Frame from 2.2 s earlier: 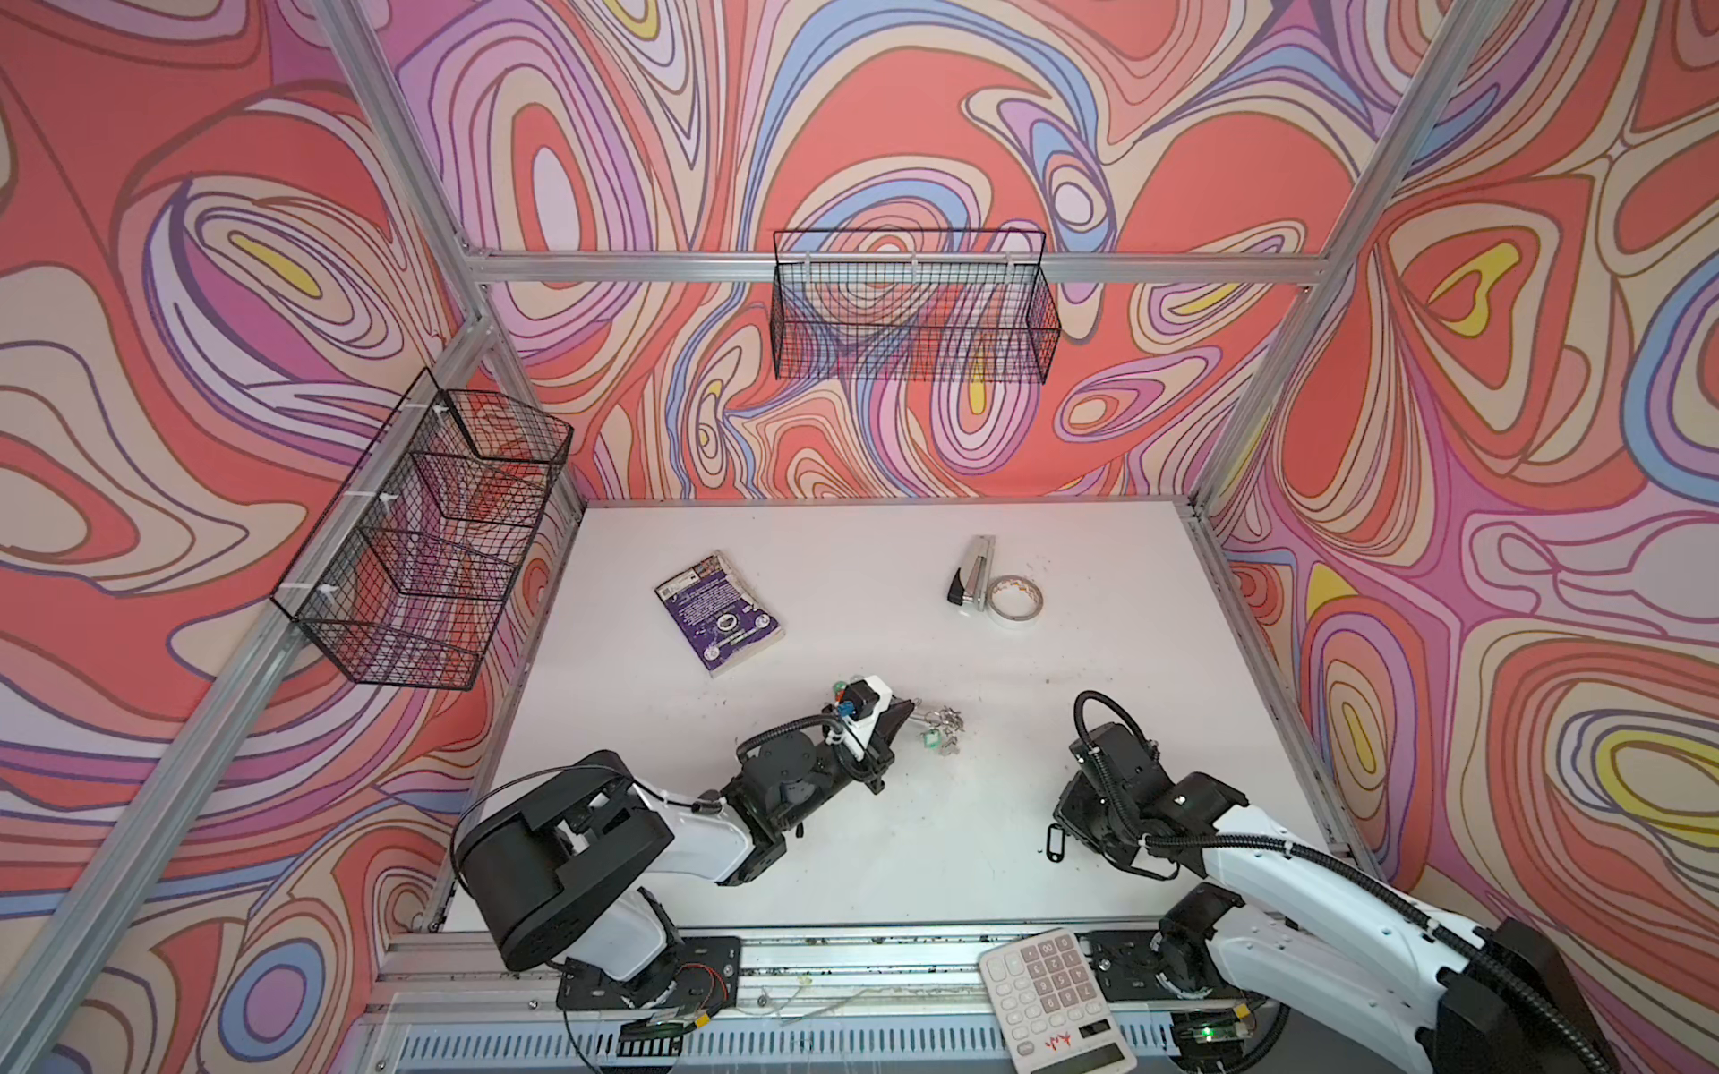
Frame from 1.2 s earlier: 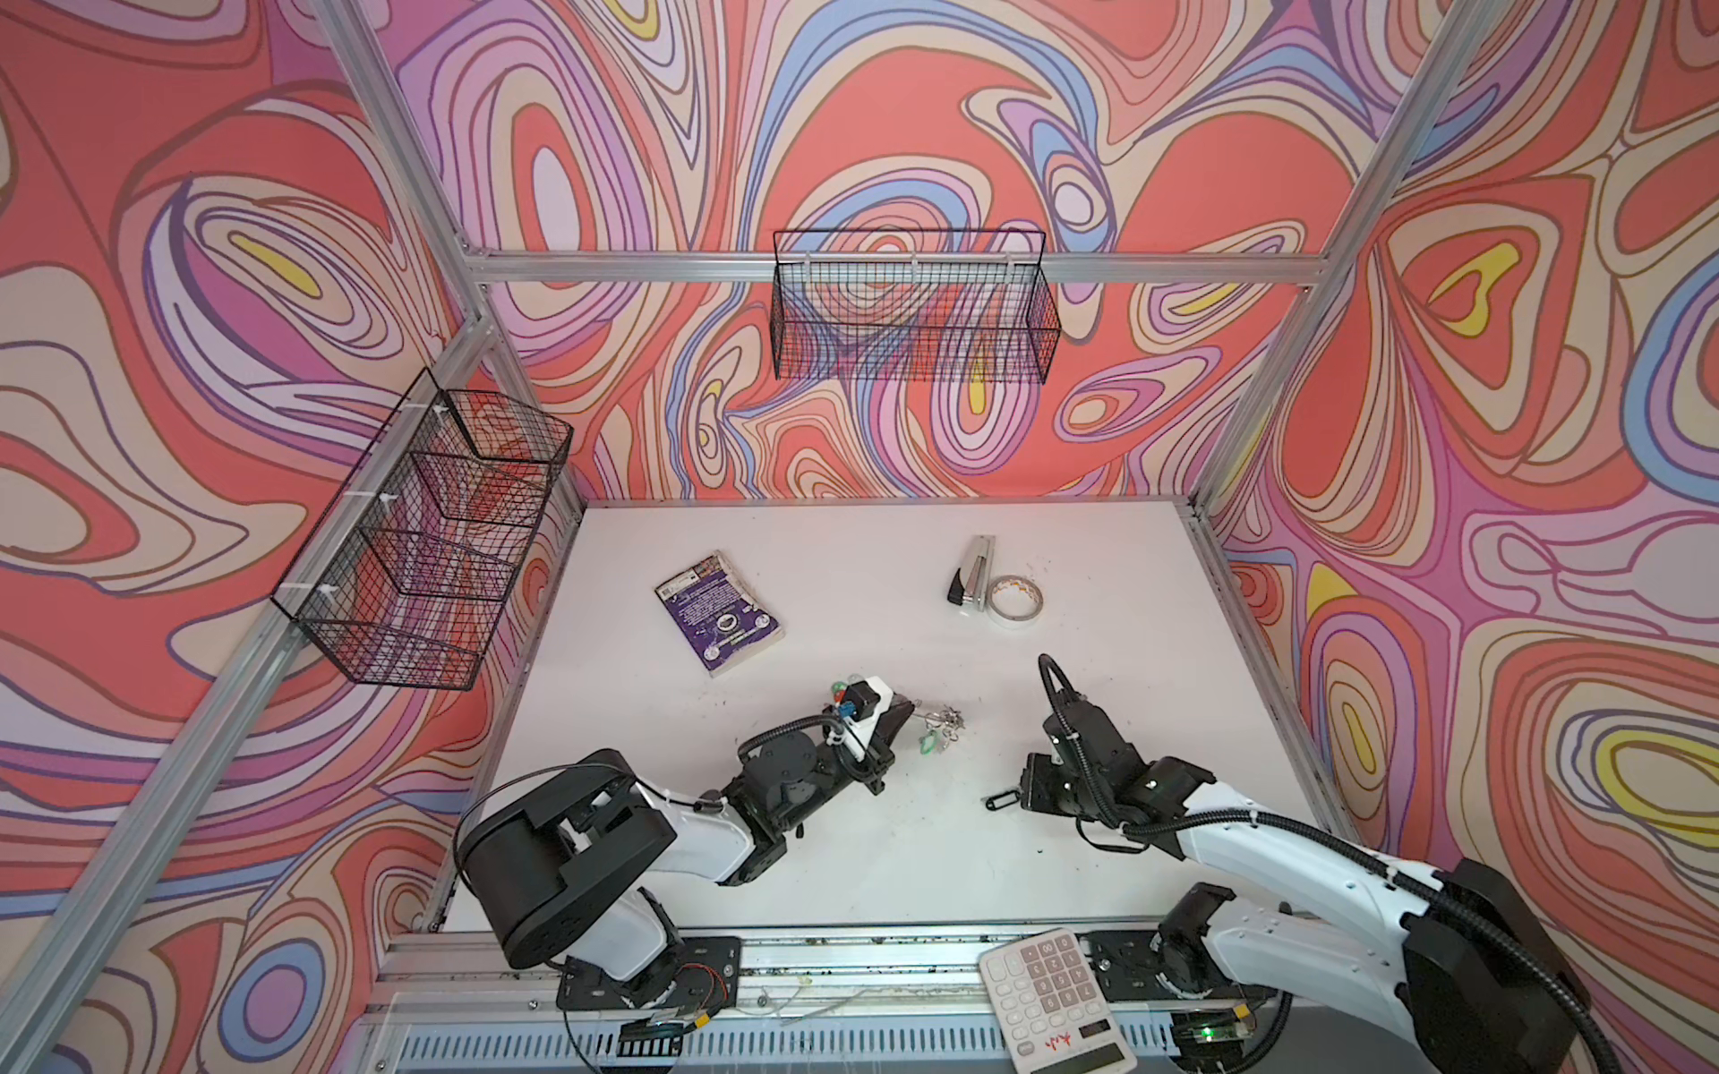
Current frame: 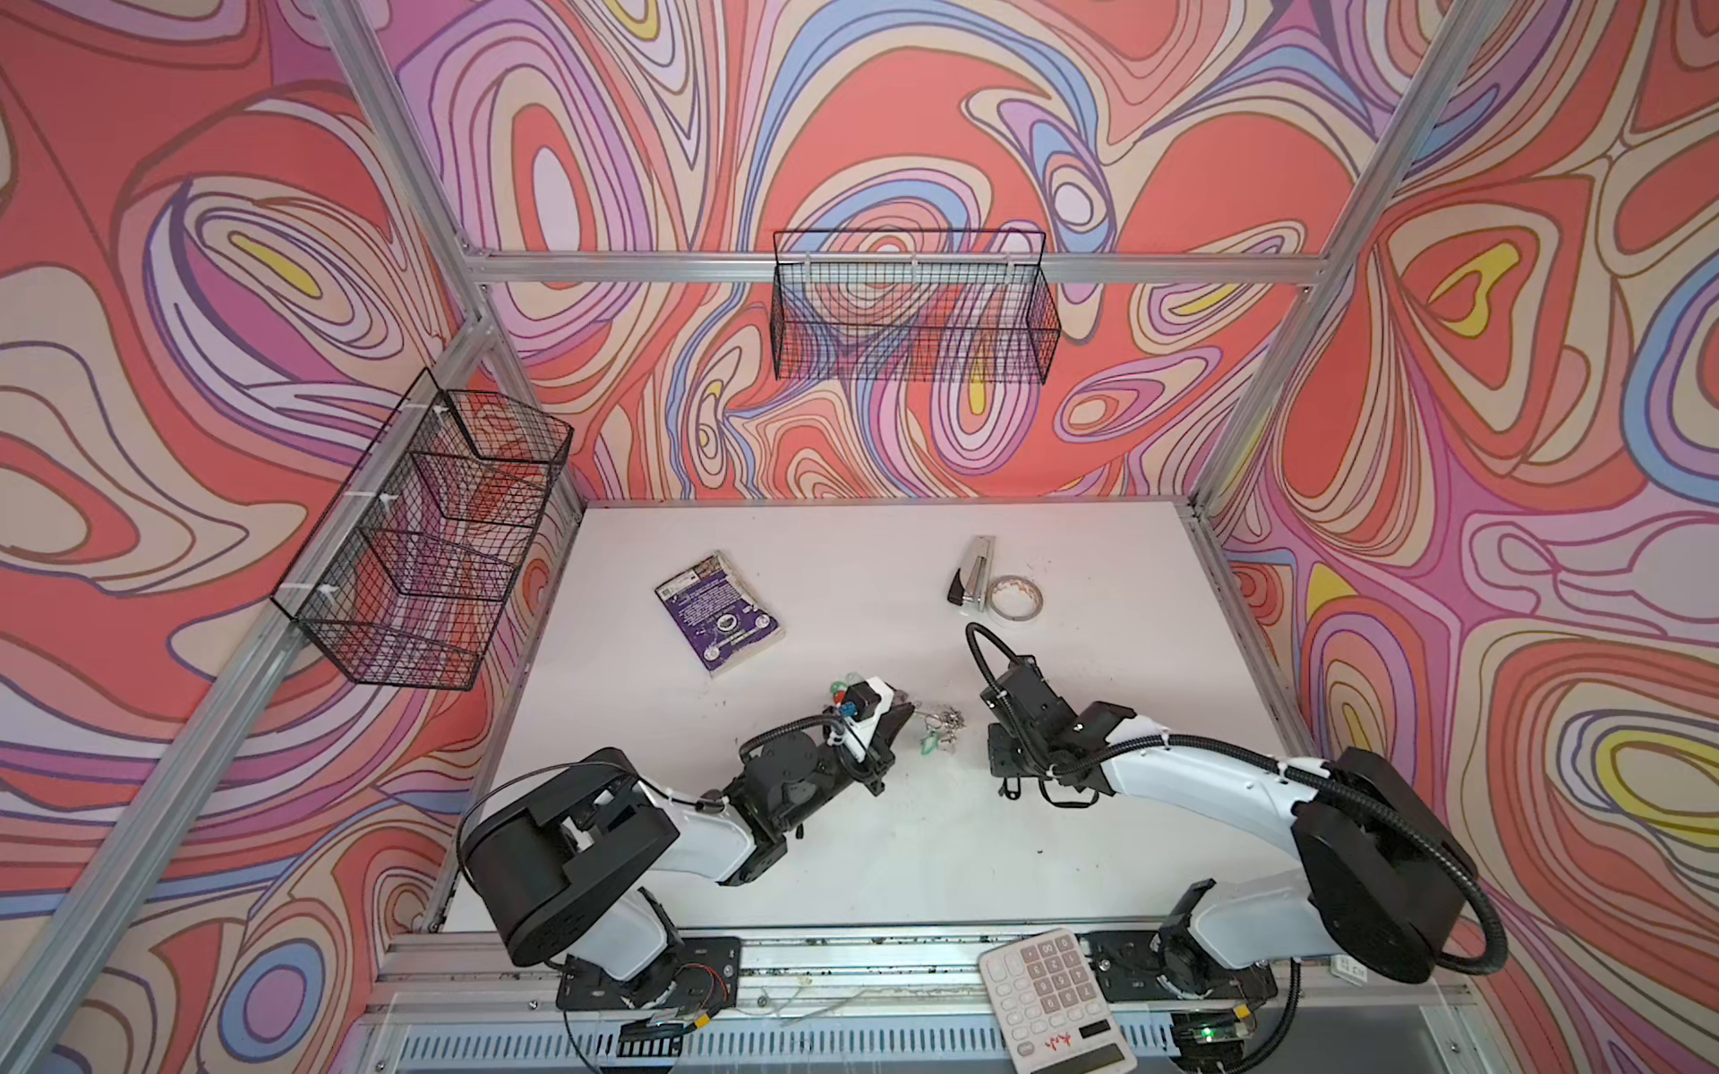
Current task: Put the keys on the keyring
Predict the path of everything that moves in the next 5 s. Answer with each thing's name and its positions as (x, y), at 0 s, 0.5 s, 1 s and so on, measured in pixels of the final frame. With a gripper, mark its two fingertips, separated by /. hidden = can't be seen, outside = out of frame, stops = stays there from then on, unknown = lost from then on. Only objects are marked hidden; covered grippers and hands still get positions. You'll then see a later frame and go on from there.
key with black tag: (1010, 779) (1010, 779) (1010, 779) (1010, 779) (1010, 779) (1010, 779) (1010, 779) (1010, 775) (1006, 735) (987, 694) (954, 696)
robot's right gripper: (1004, 746)/(1017, 746) (1014, 768)/(1031, 770) (1003, 748)/(1022, 753) (1020, 740)/(1031, 742) (1005, 743)/(1014, 744) (1008, 750)/(1015, 751) (1011, 753)/(1014, 753) (1012, 753)/(1012, 753) (1006, 713)/(1006, 713) (996, 677)/(996, 677) (953, 676)/(953, 676)

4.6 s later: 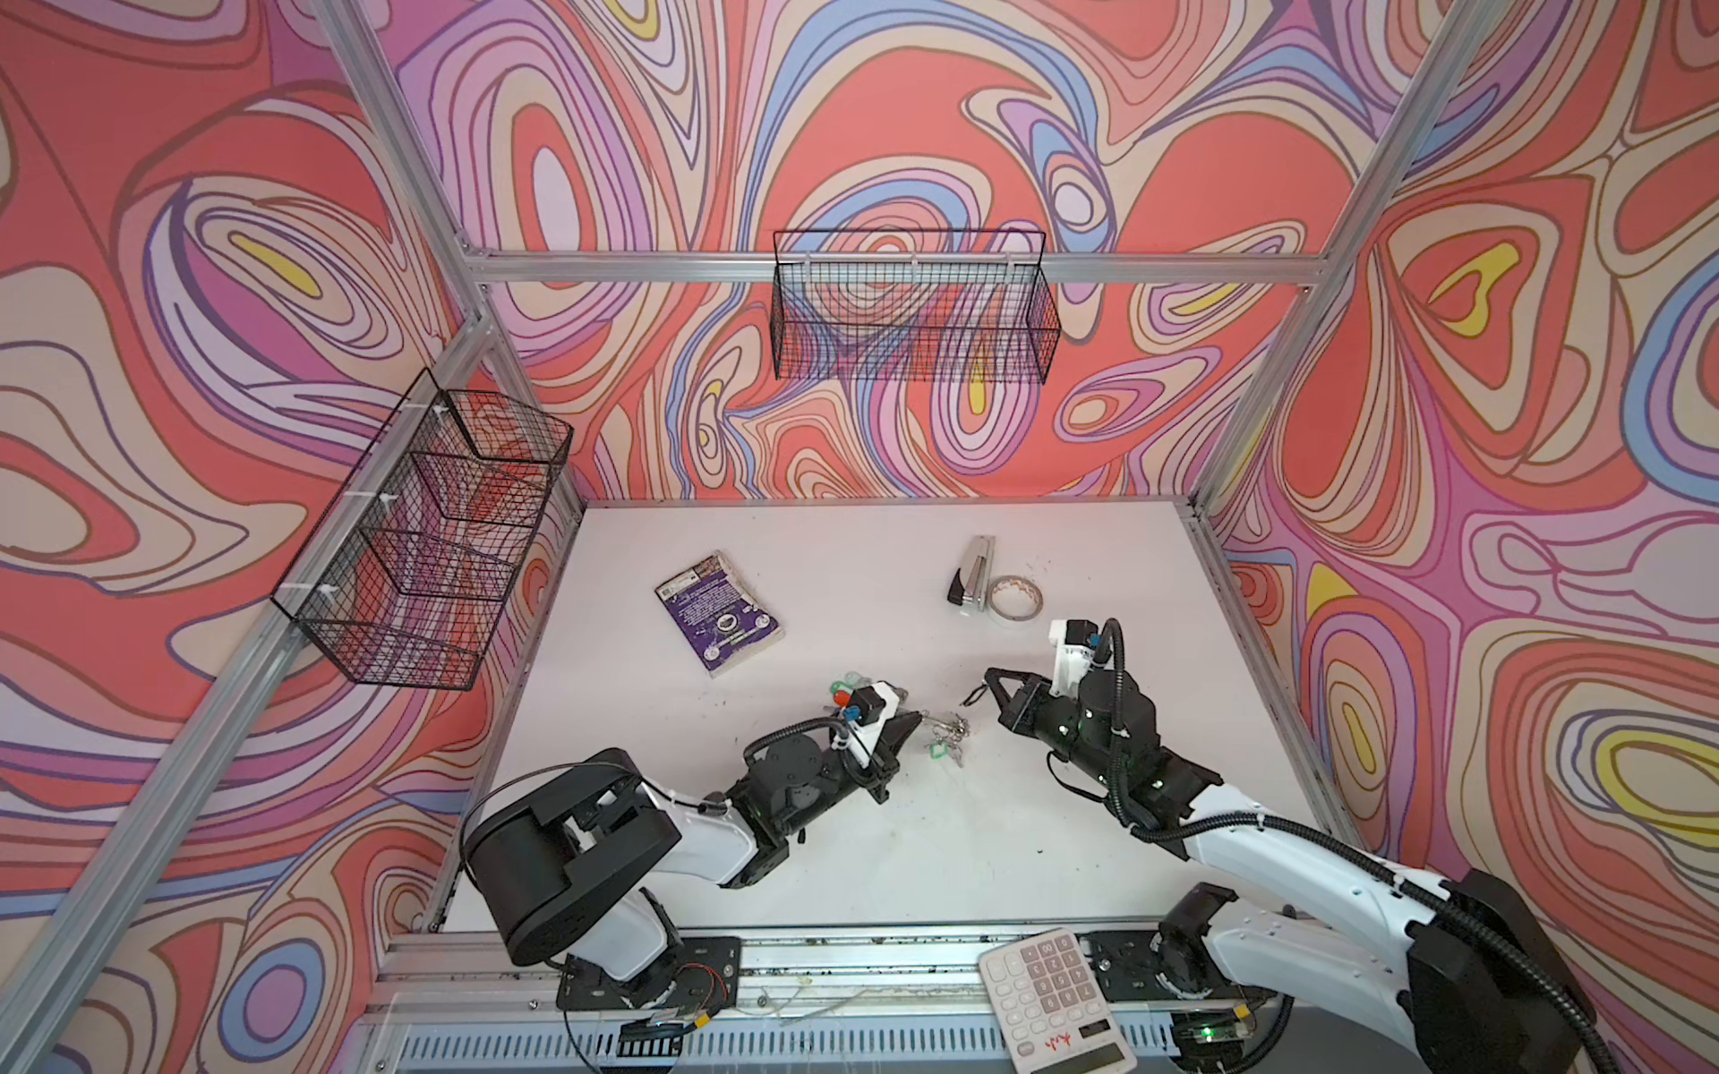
key with black tag: (978, 690) (948, 698) (930, 703) (925, 705) (921, 706) stops
robot's right gripper: (989, 672)/(989, 672) (949, 679)/(949, 679) (936, 686)/(936, 686) (932, 688)/(932, 688) (928, 688)/(928, 688) (927, 691)/(927, 691) (923, 700)/(923, 700) (926, 690)/(926, 690) stops

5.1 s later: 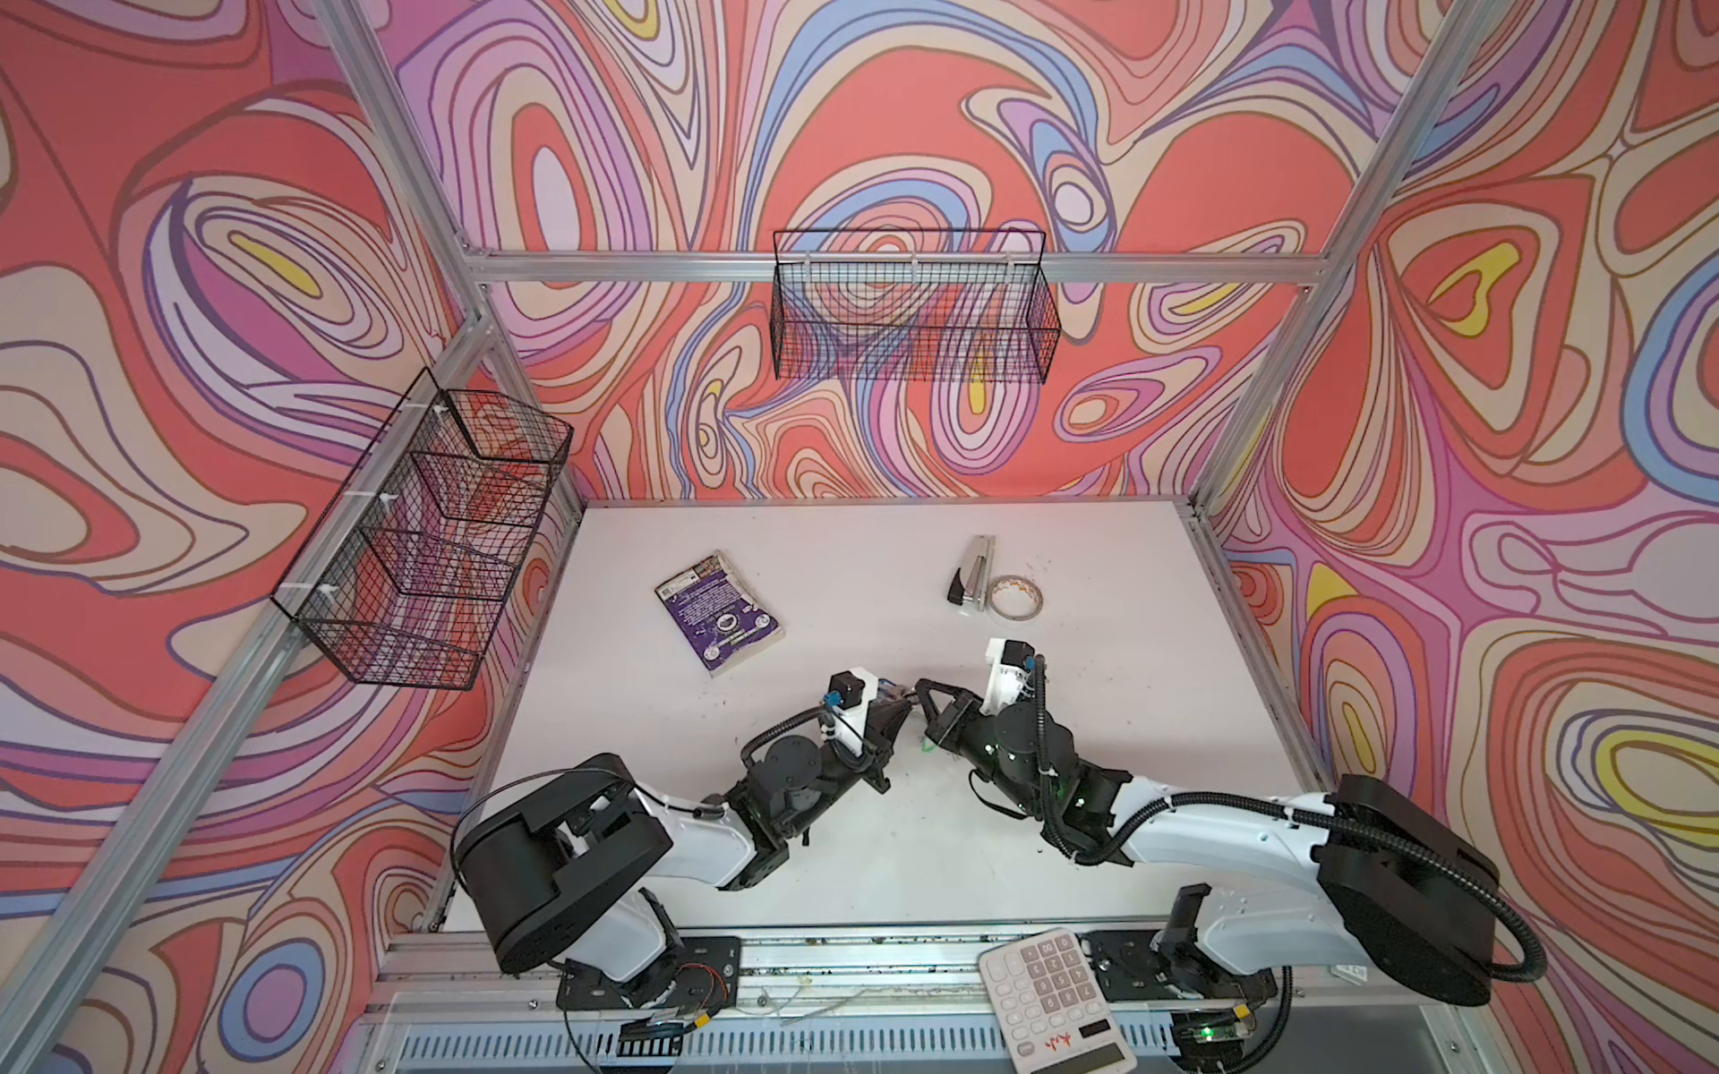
robot's right gripper: (920, 683)/(920, 683) (922, 688)/(922, 688) (925, 693)/(936, 698) (954, 681)/(997, 688) (944, 657)/(989, 651) (959, 652)/(1004, 653) (940, 706)/(944, 706) (922, 730)/(922, 730) (927, 723)/(927, 723) (958, 690)/(979, 686) (933, 704)/(948, 696)

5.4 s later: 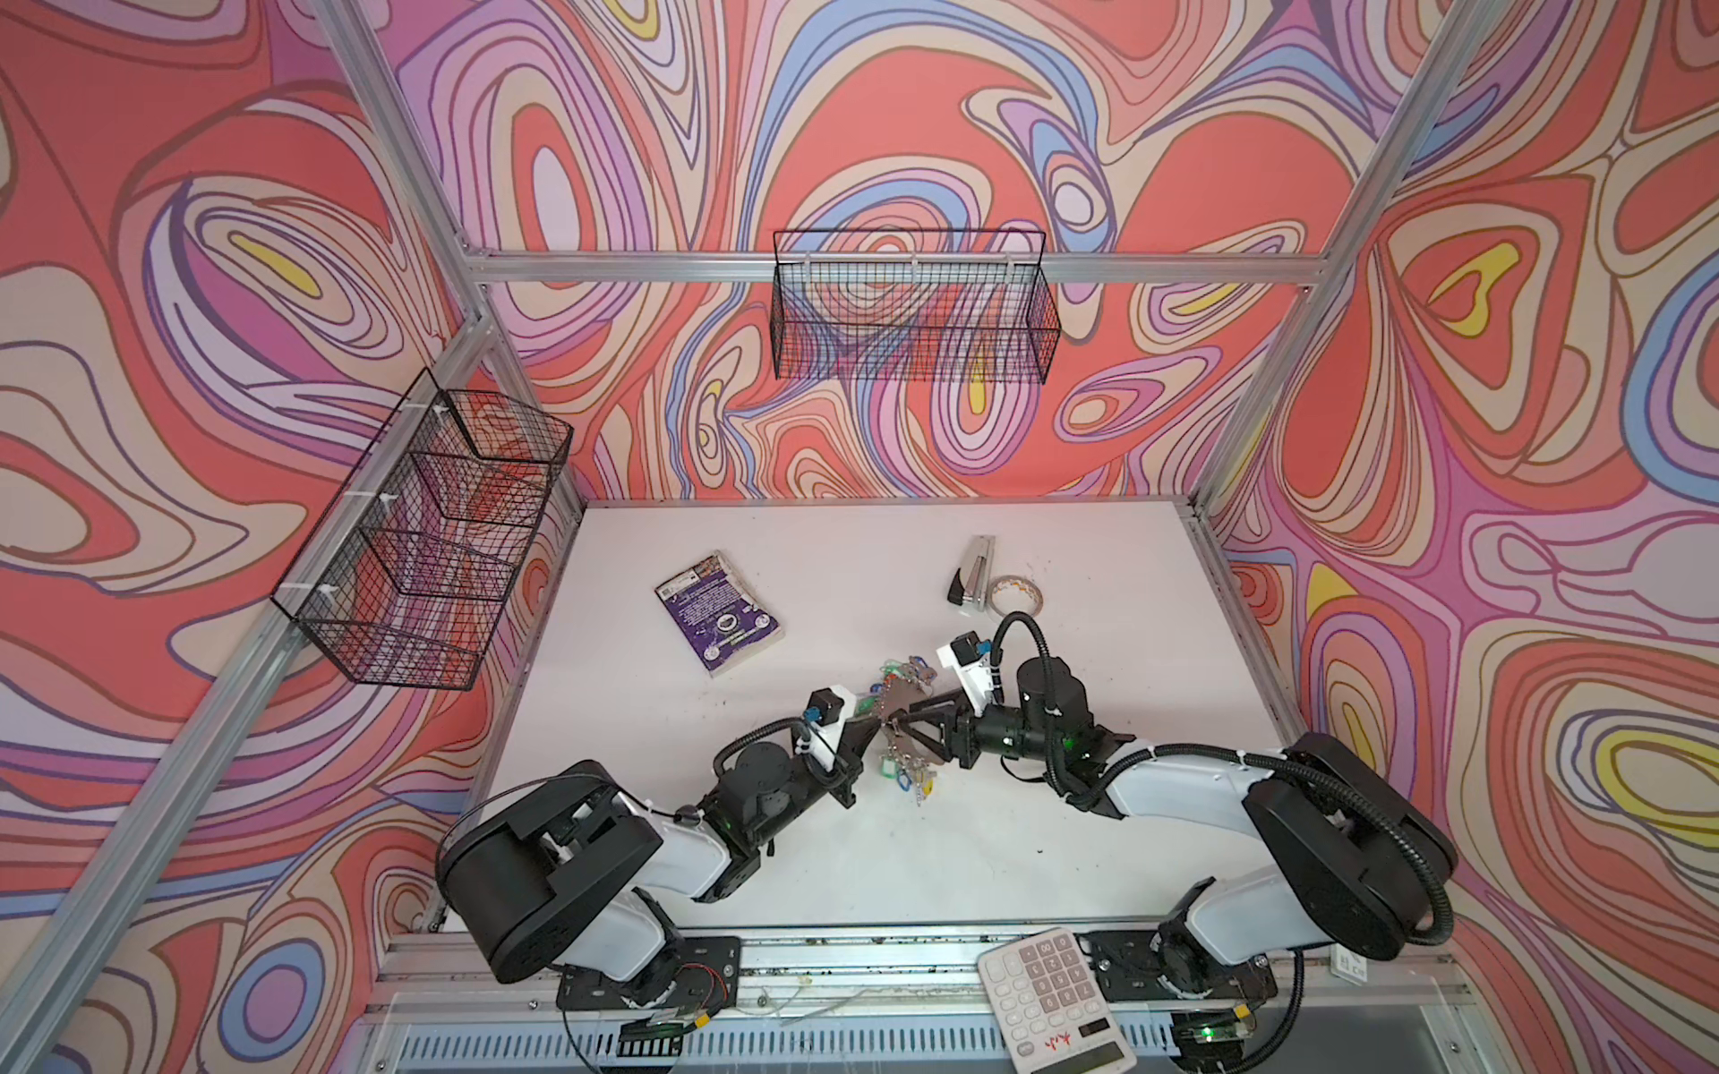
robot's right gripper: (899, 722)/(909, 711) (884, 722)/(890, 715) (877, 719)/(879, 715) (875, 723)/(877, 721) (876, 726)/(876, 726) (883, 729)/(883, 729) (890, 731)/(890, 731) (893, 733)/(893, 733) (892, 733)/(892, 733) (892, 733)/(892, 733) (893, 727)/(905, 715)

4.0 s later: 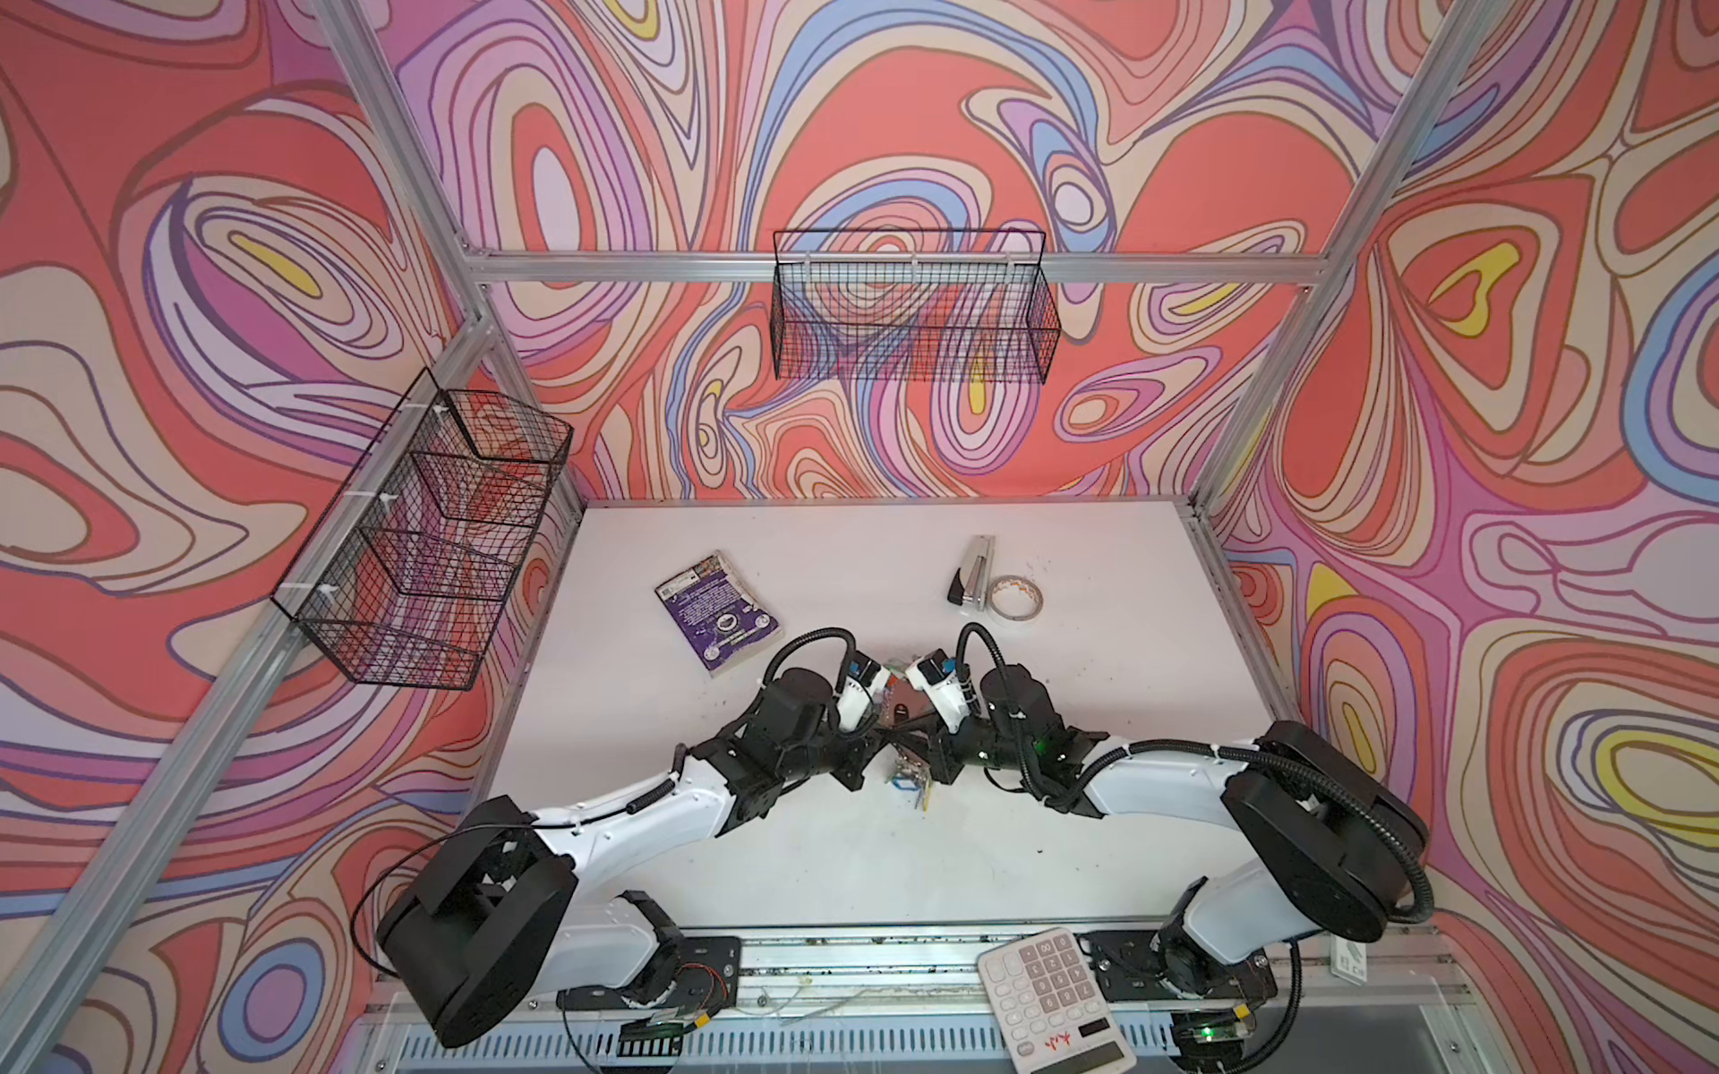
large metal keyring with tagged keys: (905, 730) (909, 726) (912, 721) (916, 717) (918, 710) (926, 713) (942, 703) (955, 691) (943, 696) stops
robot's left gripper: (891, 735)/(893, 736) (890, 735)/(890, 735) (889, 730)/(889, 730) (894, 716)/(894, 716) (918, 716)/(918, 716) (941, 692)/(942, 692) (948, 669)/(948, 670) (943, 654)/(943, 654) stops
robot's right gripper: (892, 733)/(892, 733) (892, 733)/(892, 733) (893, 727)/(905, 715) (927, 690)/(944, 681) (934, 712)/(942, 709) (936, 722)/(945, 719) (971, 670)/(987, 661) (983, 635)/(995, 627) (963, 646)/(972, 640) (951, 651)/(954, 643) (946, 650)/(946, 649)

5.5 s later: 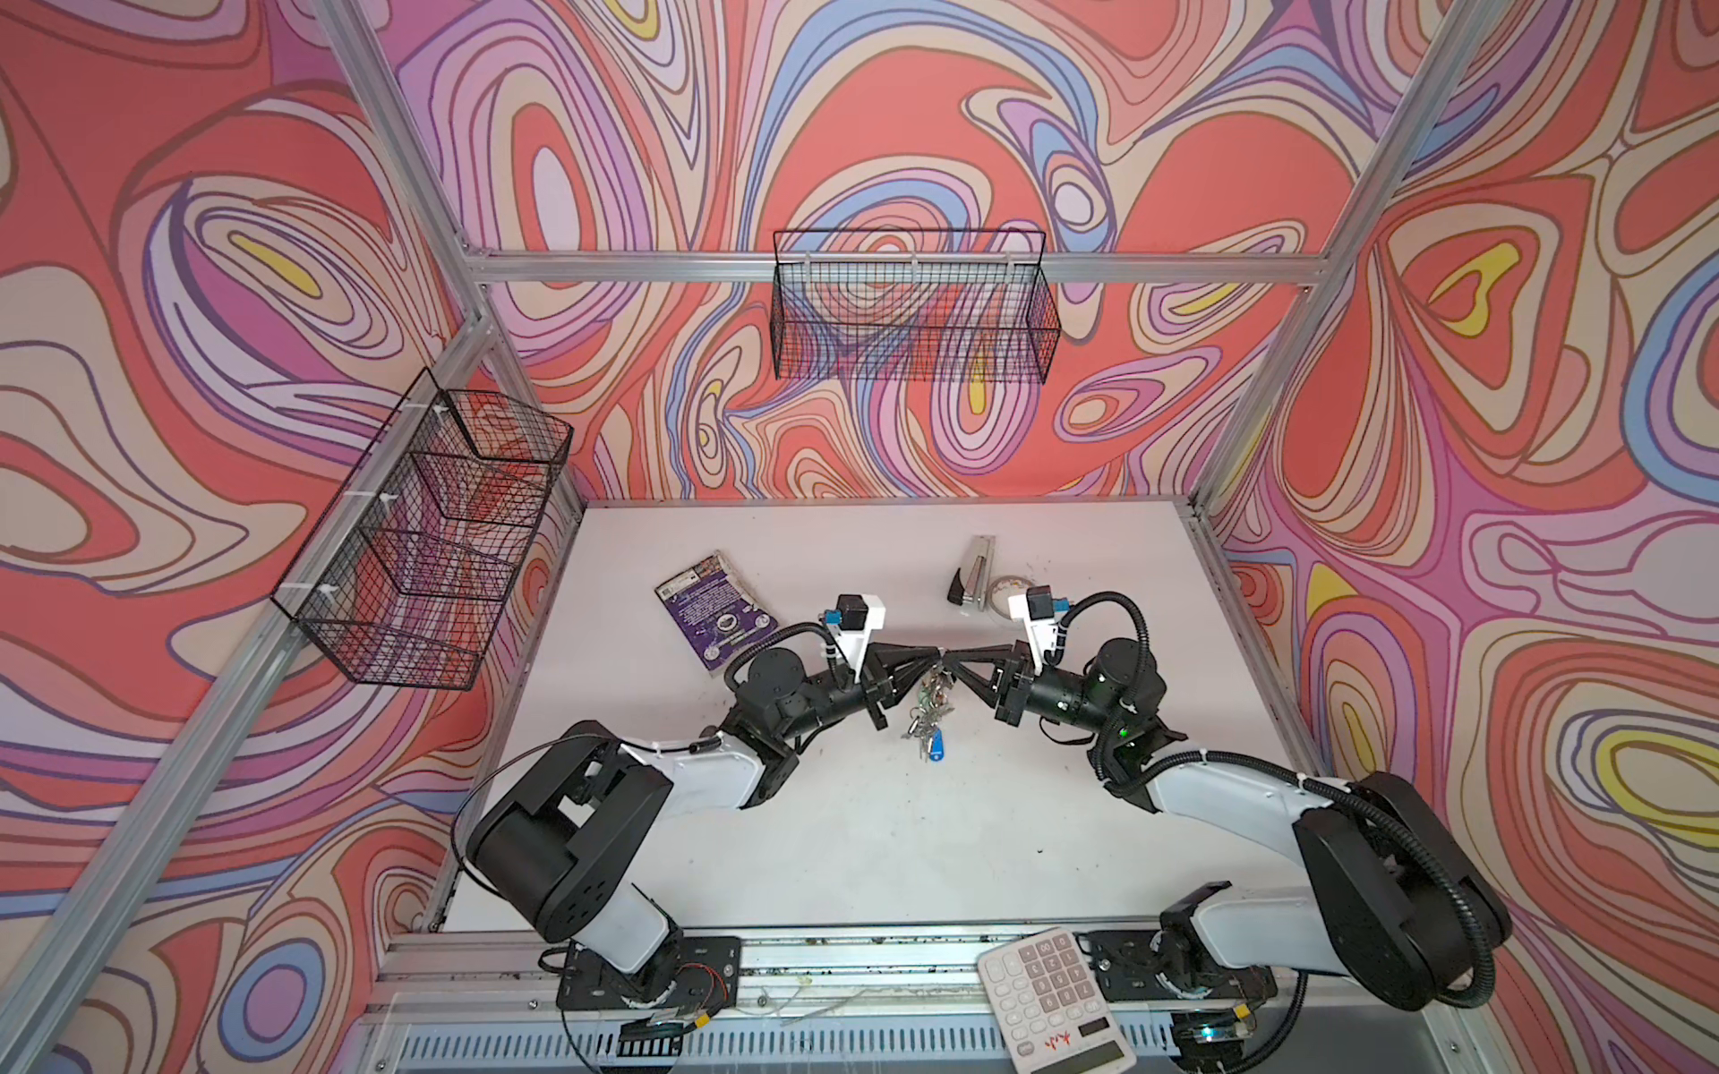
large metal keyring with tagged keys: (929, 706) (937, 722) (932, 736) (919, 752) (919, 754) (916, 754) (918, 754) (922, 754) (928, 749) (929, 739) (939, 730)
robot's left gripper: (938, 653)/(938, 654) (932, 661)/(936, 667) (918, 664)/(929, 688) (906, 698)/(908, 728) (920, 706)/(920, 728) (922, 709)/(921, 719) (923, 714)/(923, 715) (924, 714)/(924, 714) (916, 717)/(916, 717) (918, 708)/(919, 708) (936, 685)/(936, 686)
robot's right gripper: (945, 657)/(945, 657) (949, 675)/(949, 675) (943, 694)/(943, 694) (928, 715)/(928, 715) (926, 718)/(926, 718) (926, 719)/(926, 719) (926, 721)/(926, 721) (927, 722)/(928, 720) (930, 706)/(941, 686) (954, 671)/(975, 654) (953, 665)/(984, 648)

